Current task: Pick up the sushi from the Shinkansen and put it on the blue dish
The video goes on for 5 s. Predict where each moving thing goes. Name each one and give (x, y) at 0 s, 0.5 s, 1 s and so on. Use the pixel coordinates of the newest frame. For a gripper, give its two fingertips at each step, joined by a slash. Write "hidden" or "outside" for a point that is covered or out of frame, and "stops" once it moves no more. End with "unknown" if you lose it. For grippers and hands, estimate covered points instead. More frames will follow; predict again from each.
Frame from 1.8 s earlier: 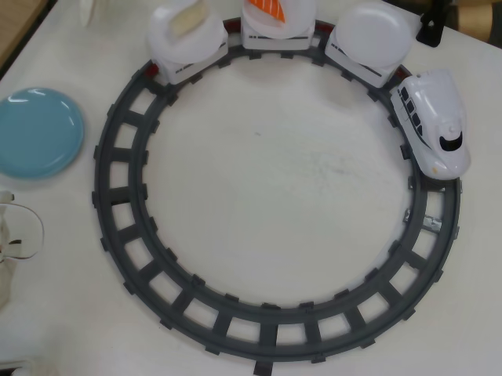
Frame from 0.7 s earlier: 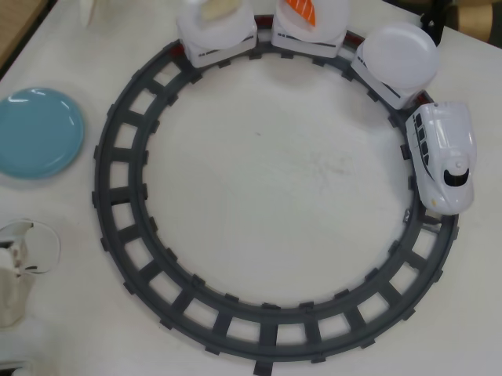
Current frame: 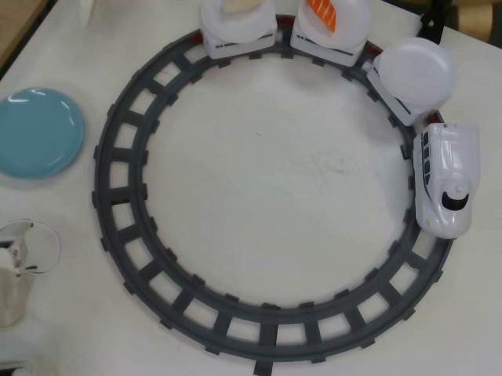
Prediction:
orange salmon sushi: (322, 12) (336, 16) (350, 20) (364, 26) (377, 34) (390, 42) (402, 52) (414, 63) (423, 75) (432, 87) (440, 100)
cream-colored sushi: (243, 2) (259, 1) (274, 0) (289, 0) (305, 1) (321, 3) (338, 8) (353, 13) (367, 20) (381, 27) (394, 37)
white toy Shinkansen locomotive: (447, 179) (446, 194) (444, 209) (441, 224) (436, 239) (430, 253) (421, 266) (411, 279) (398, 290) (385, 301) (371, 310)
train car with white plate: (413, 78) (422, 91) (431, 103) (438, 117) (445, 131) (450, 145) (453, 160) (455, 175) (454, 190) (452, 205) (448, 220)
train car with white plate: (333, 24) (346, 30) (360, 37) (373, 45) (385, 54) (397, 63) (408, 74) (418, 85) (427, 97) (435, 109) (442, 123)
train car with white plate: (238, 18) (253, 16) (267, 14) (282, 14) (297, 15) (311, 18) (326, 22) (340, 28) (354, 34) (366, 41) (379, 49)

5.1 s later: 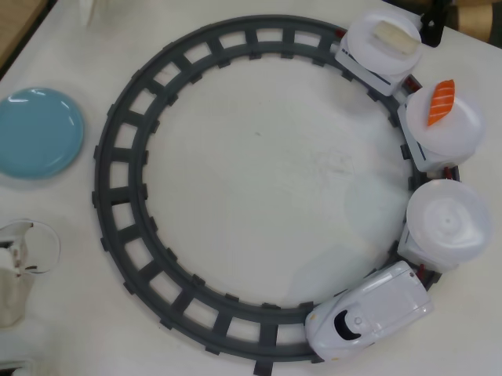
orange salmon sushi: (442, 103) (447, 117) (452, 132) (457, 146) (458, 163) (457, 179) (456, 194) (453, 209) (448, 225) (441, 240) (433, 254)
cream-colored sushi: (396, 38) (408, 49) (420, 60) (431, 72) (441, 85) (449, 100) (456, 115) (461, 130) (464, 146) (466, 163) (467, 180)
white toy Shinkansen locomotive: (368, 312) (352, 318) (335, 324) (318, 330) (299, 331) (280, 332) (261, 331) (243, 328) (224, 323) (206, 315) (190, 305)
train car with white plate: (447, 223) (440, 238) (432, 252) (424, 267) (413, 280) (401, 291) (387, 302) (373, 310) (358, 318) (340, 324) (322, 328)
train car with white plate: (443, 125) (447, 140) (451, 154) (455, 169) (456, 185) (453, 201) (449, 216) (444, 232) (437, 246) (429, 260) (420, 273)
train car with white plate: (381, 51) (392, 61) (404, 70) (414, 81) (424, 93) (433, 107) (440, 120) (446, 134) (451, 149) (454, 163) (456, 178)
white robot gripper: (27, 223)/(31, 228) (27, 223)/(31, 228) (27, 223)/(31, 228) (27, 223)/(31, 228) (27, 223)/(31, 228) (38, 194)/(42, 199) (176, 202)/(180, 209) (277, 251)/(280, 258) (327, 273)/(329, 282) (323, 290)/(324, 302) (301, 304)/(304, 329)

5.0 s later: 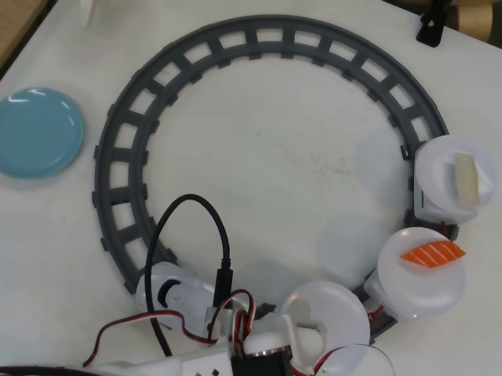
orange salmon sushi: (433, 254) (423, 269) (410, 282) (397, 293) (384, 303) (366, 312) (349, 321) (330, 326) (312, 329) (304, 322) (296, 316)
cream-colored sushi: (467, 180) (465, 198) (461, 215) (455, 232) (449, 248) (440, 263) (430, 277) (417, 290) (404, 302) (388, 310) (373, 319)
white toy Shinkansen locomotive: (190, 305) (174, 294) (161, 282) (152, 271) (144, 259) (136, 246) (129, 233) (124, 217) (120, 201) (118, 186) (116, 171)
train car with white plate: (322, 328) (302, 331) (283, 332) (264, 330) (244, 327) (225, 322) (208, 315) (193, 306) (178, 296) (166, 284) (155, 273)
train car with white plate: (420, 273) (407, 285) (394, 297) (378, 306) (363, 315) (346, 321) (329, 327) (310, 330) (291, 331) (273, 329) (255, 327)
train car with white plate: (456, 178) (455, 193) (452, 210) (447, 226) (442, 241) (433, 255) (424, 268) (413, 280) (401, 292) (386, 301) (372, 309)
white robot gripper: (301, 304)/(304, 329) (300, 303)/(304, 340) (296, 287)/(304, 332) (310, 265)/(316, 313) (324, 244)/(329, 295) (355, 270)/(360, 321) (370, 271)/(372, 326) (364, 276)/(362, 330) (321, 313)/(322, 340) (310, 308)/(313, 333) (298, 303)/(304, 327)

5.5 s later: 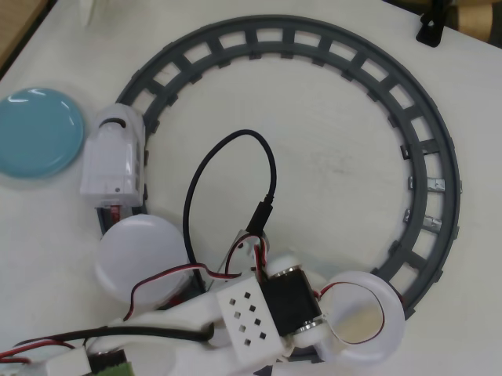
orange salmon sushi: (289, 309) (206, 233) (137, 179) (88, 161) (39, 143) (14, 134) (19, 137) stops
cream-colored sushi: (357, 327) (337, 332) (317, 335) (297, 336) (276, 337) (255, 336) (235, 331) (215, 324) (196, 315) (180, 305) (164, 294)
white toy Shinkansen locomotive: (115, 156) (117, 140) (121, 126) (127, 114) (133, 101) (141, 90) (149, 79) (160, 69) (172, 60) (184, 52) (198, 44)
train car with white plate: (143, 261) (133, 248) (126, 234) (120, 217) (115, 200) (110, 183) (109, 166) (110, 150) (113, 134) (117, 120) (123, 106)
train car with white plate: (238, 325) (221, 319) (204, 311) (189, 301) (173, 290) (158, 279) (146, 266) (135, 251) (125, 237) (118, 220) (114, 204)
train car with white plate: (358, 317) (340, 323) (322, 327) (302, 328) (282, 330) (263, 330) (245, 327) (227, 321) (208, 313) (192, 305) (177, 296)
white robot gripper: (287, 298)/(295, 320) (210, 221)/(210, 244) (143, 168)/(140, 190) (92, 150)/(92, 172) (41, 132)/(45, 154) (14, 123)/(21, 145) (16, 121)/(27, 149) (0, 102)/(8, 136) outside outside (0, 243)/(2, 249)

